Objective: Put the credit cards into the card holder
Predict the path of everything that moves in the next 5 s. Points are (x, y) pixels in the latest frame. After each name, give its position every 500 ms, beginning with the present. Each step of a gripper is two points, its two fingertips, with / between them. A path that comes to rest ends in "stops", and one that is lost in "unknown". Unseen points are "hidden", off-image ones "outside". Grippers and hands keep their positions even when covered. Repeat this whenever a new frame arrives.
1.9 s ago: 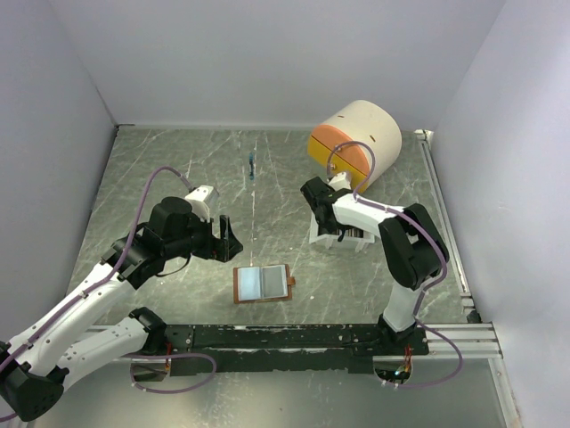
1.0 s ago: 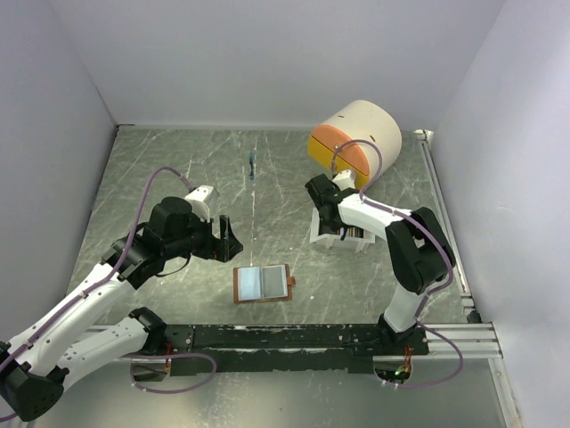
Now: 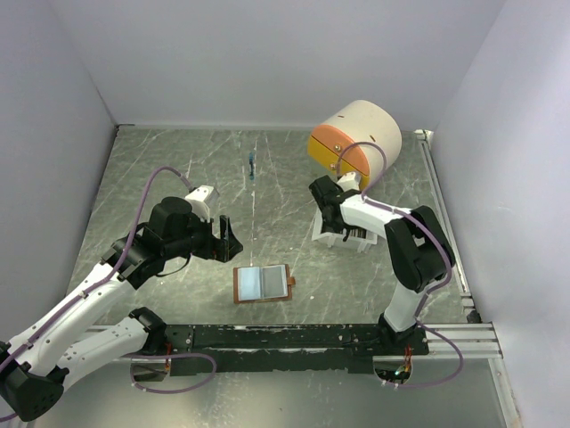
black credit card: hidden hidden hidden hidden hidden hidden (361, 224) (323, 217) (287, 226) (270, 234) (264, 238)
robot's left gripper: (217, 240)/(242, 246) (217, 240)/(242, 246) (217, 240)/(242, 246) (217, 240)/(242, 246) (218, 240)/(242, 246) (218, 240)/(242, 246) (223, 244)/(245, 249) (248, 251)/(259, 250) (261, 242)/(265, 240) (265, 235)/(266, 234) (261, 239)/(261, 239)
robot's right gripper: (366, 222)/(371, 222) (371, 220)/(374, 220) (372, 221)/(373, 221) (368, 216)/(368, 216) (371, 211)/(372, 211) (376, 210)/(377, 210) (369, 199)/(370, 199) (328, 210)/(329, 210) (296, 216)/(296, 216) (279, 223)/(279, 223) (279, 226)/(284, 227)

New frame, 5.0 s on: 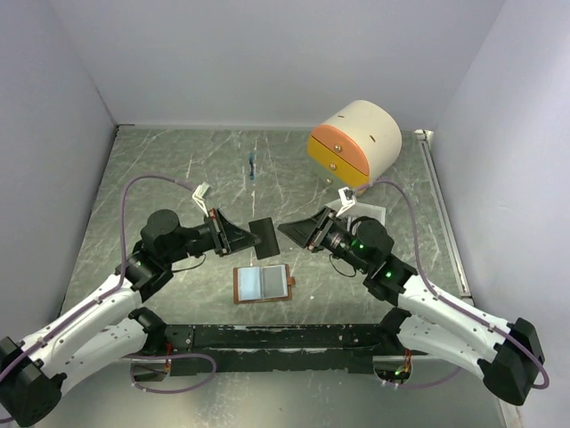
black credit card: (264, 238) (259, 259) (258, 271) (257, 279) (256, 286) (256, 287) (256, 287) (257, 287) (258, 286) stops
robot's left gripper: (261, 239)/(261, 239) (257, 260)/(257, 260) (249, 284)/(249, 284) (250, 285)/(250, 285) (253, 285)/(253, 285) (253, 286)/(253, 286) (253, 286)/(253, 286) (254, 286)/(254, 286) (255, 285)/(255, 285) stops
robot's right gripper: (280, 226)/(284, 227) (284, 242)/(293, 244) (277, 268)/(283, 268) (278, 273)/(285, 273) (281, 275)/(288, 274) (282, 275)/(288, 274) stops

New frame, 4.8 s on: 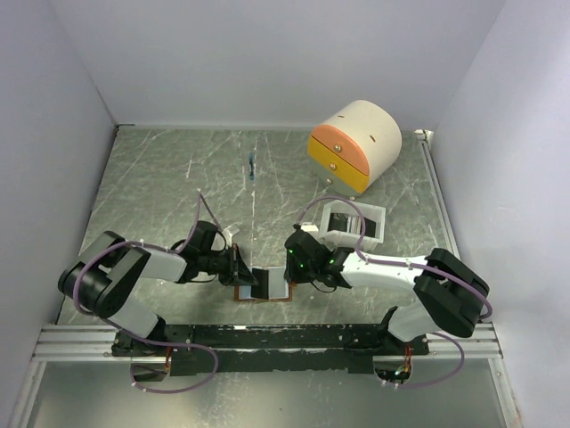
black credit card: (260, 284) (261, 282) (261, 281) (261, 280) (261, 280) (262, 280) (260, 279) (254, 277) (249, 275) stops
brown card holder: (263, 284) (263, 284) (263, 284) (263, 284) (263, 284) (263, 284) (261, 283) (256, 280) (252, 278) stops
robot's left gripper: (257, 282)/(257, 282) (258, 280)/(258, 280) (258, 279)/(258, 279) (258, 278)/(258, 278) (258, 280)/(258, 280) (259, 280)/(259, 280) (260, 280)/(260, 280) (255, 277)/(261, 274) (246, 272)/(256, 269) (237, 268)/(249, 265) (238, 267)/(250, 264)

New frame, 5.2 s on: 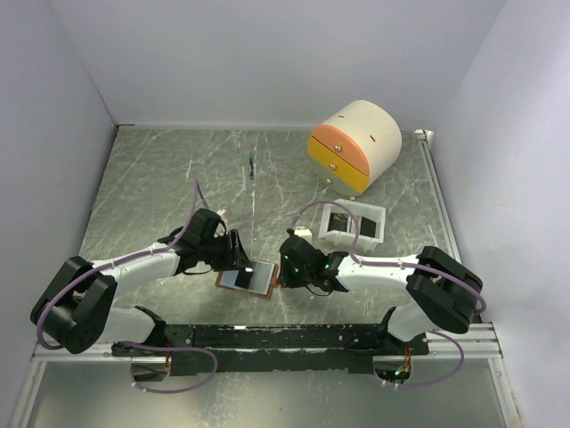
black credit card: (245, 275) (248, 275) (253, 276) (258, 277) (263, 277) stops
robot's left gripper: (239, 267)/(251, 265) (242, 270)/(254, 267) (247, 274)/(257, 271) (252, 274)/(261, 272) (250, 266)/(260, 264) (239, 245)/(251, 246) (224, 244)/(237, 249) stops
robot's right gripper: (278, 281)/(284, 280) (277, 280)/(282, 280) (276, 280)/(281, 280) (276, 280)/(282, 280) (287, 271)/(294, 270) (292, 233)/(304, 234) (311, 219)/(326, 219) (314, 225)/(329, 223) (314, 235)/(328, 231) (321, 247)/(335, 243) (328, 232)/(343, 229)

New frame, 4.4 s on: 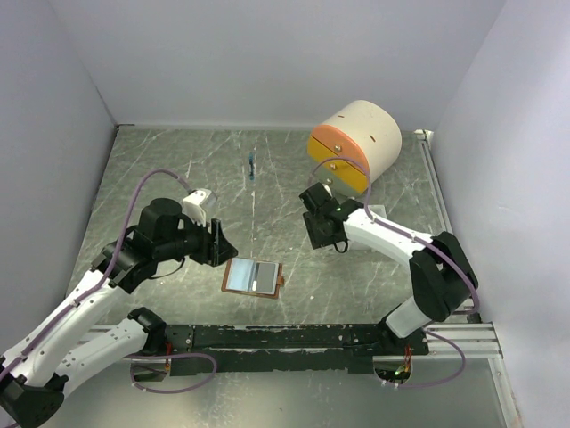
robot's right gripper: (319, 244)/(333, 240) (326, 238)/(340, 235) (342, 222)/(357, 221) (336, 228)/(352, 228) (332, 229)/(348, 229) (332, 227)/(344, 227) (332, 226)/(341, 226) (330, 226)/(338, 226) (332, 226)/(342, 226) (350, 222)/(367, 221) (348, 230)/(365, 227)

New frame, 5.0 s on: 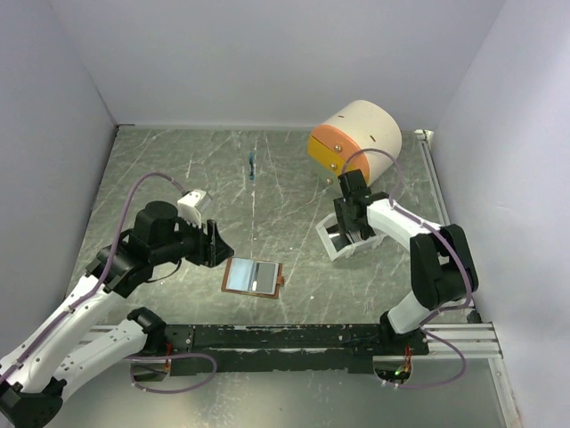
robot's left gripper: (219, 245)/(233, 251) (218, 244)/(233, 250) (218, 244)/(233, 250) (218, 245)/(233, 251) (218, 245)/(233, 251) (218, 245)/(233, 251) (218, 245)/(233, 251) (220, 244)/(234, 250) (258, 228)/(268, 229) (247, 211)/(266, 215) (238, 210)/(255, 217)
robot's right gripper: (347, 230)/(364, 226) (358, 226)/(365, 224) (363, 222)/(370, 220) (364, 221)/(367, 221) (365, 219)/(366, 218) (363, 220)/(364, 220) (361, 220)/(361, 220) (361, 220)/(362, 220) (357, 221)/(368, 220) (361, 211)/(373, 218) (363, 235)/(369, 243)

